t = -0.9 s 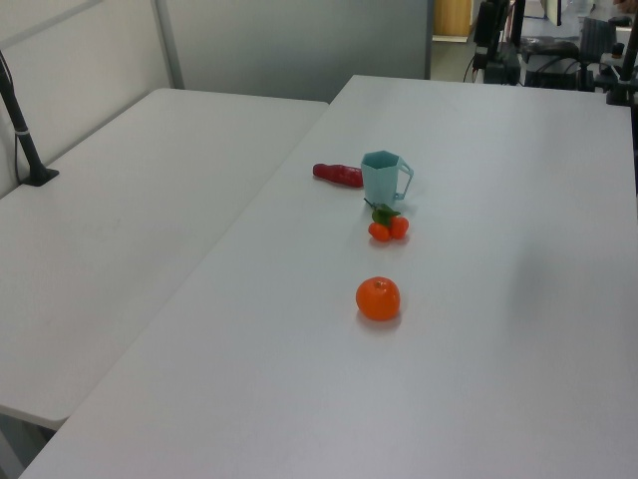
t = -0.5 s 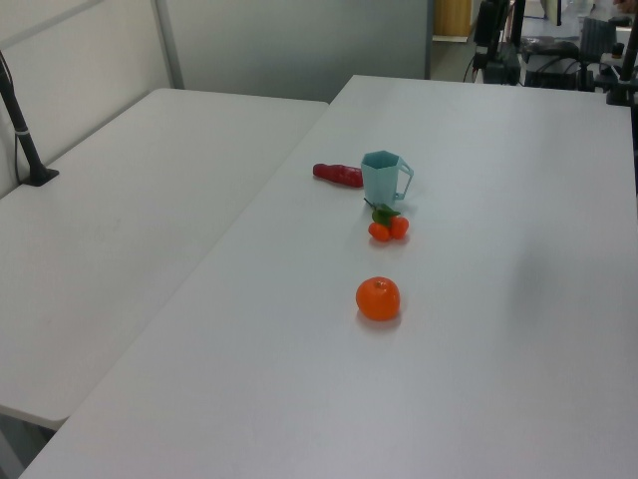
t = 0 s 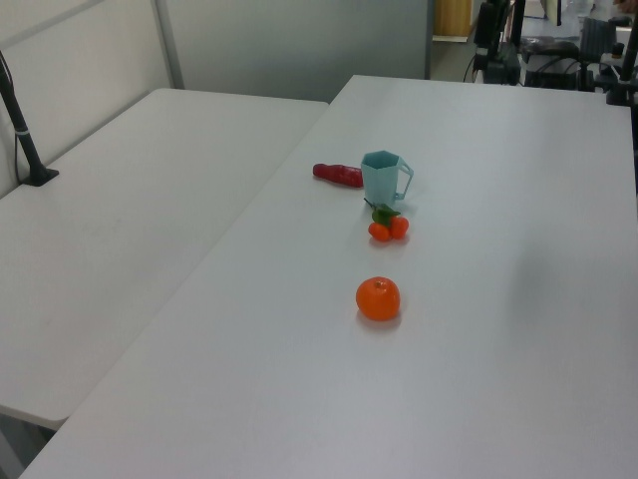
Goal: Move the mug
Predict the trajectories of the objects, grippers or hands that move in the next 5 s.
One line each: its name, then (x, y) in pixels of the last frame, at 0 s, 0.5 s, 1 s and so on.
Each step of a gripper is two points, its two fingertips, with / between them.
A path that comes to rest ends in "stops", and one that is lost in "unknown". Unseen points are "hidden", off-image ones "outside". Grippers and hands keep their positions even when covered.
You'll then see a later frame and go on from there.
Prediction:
teal hexagonal mug: (384, 179) (384, 179) (384, 179) (384, 179) (384, 179) (384, 179) (384, 178) (381, 176) (381, 167) (397, 141) (440, 103)
gripper: (490, 56)/(480, 69) (480, 54)/(469, 68) (451, 80)/(440, 96) (425, 122)/(414, 137) (416, 152)/(408, 165) (412, 169)/(405, 182) (407, 179)/(402, 189) (405, 182)/(403, 188) (404, 178)/(401, 184) (419, 141)/(417, 147) (470, 103)/(467, 109)

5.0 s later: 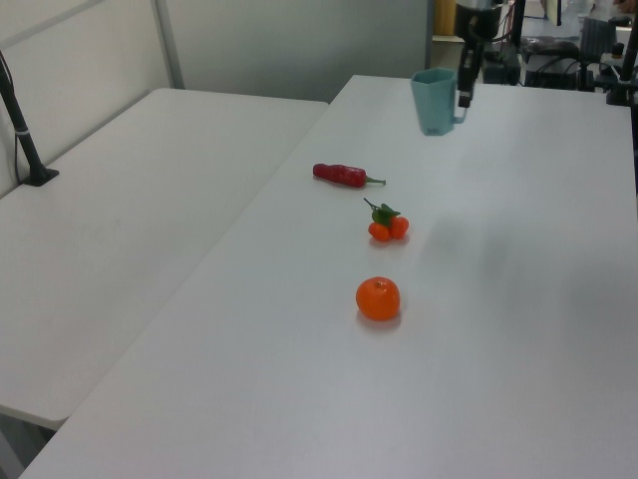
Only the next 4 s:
teal hexagonal mug: (439, 102) (497, 150) (501, 200) (499, 205) stops
gripper: (468, 103)/(466, 109) (525, 144)/(524, 150) (529, 197)/(529, 204) (525, 202)/(525, 209) (530, 196)/(528, 214) (530, 153)/(526, 175) (521, 72)/(507, 86) (497, 64)/(483, 78) (484, 63)/(474, 77)

